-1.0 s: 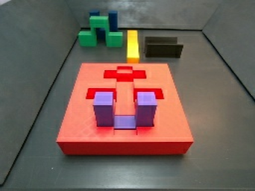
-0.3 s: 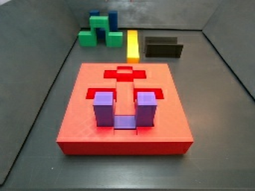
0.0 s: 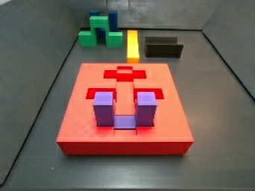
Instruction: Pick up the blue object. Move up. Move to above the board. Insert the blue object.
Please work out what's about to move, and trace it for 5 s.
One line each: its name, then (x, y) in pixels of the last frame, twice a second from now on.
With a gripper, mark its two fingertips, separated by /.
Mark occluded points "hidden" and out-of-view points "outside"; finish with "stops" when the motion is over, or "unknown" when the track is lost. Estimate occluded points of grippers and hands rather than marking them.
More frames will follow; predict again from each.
blue U-shaped block: (104, 26) (104, 26) (104, 26) (104, 26) (105, 26) (105, 24) (105, 18) (104, 12) hidden hidden hidden
gripper: (129, 6)/(106, 5) (127, 10)/(106, 9) (126, 17)/(105, 16) (125, 19)/(104, 19) (119, 19)/(109, 18) (120, 19)/(110, 19) (119, 19)/(109, 19) (119, 8)/(109, 8) outside outside outside

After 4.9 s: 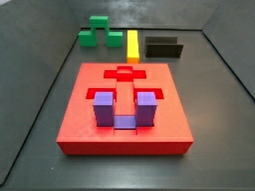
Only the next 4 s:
blue U-shaped block: hidden hidden hidden (117, 9) (133, 39) (129, 52) (129, 56) (126, 59) (124, 61)
gripper: outside outside outside outside (160, 31)/(141, 30) (156, 46)/(138, 44) (153, 49)/(136, 48) (148, 48)/(131, 48) (147, 62)/(131, 61)

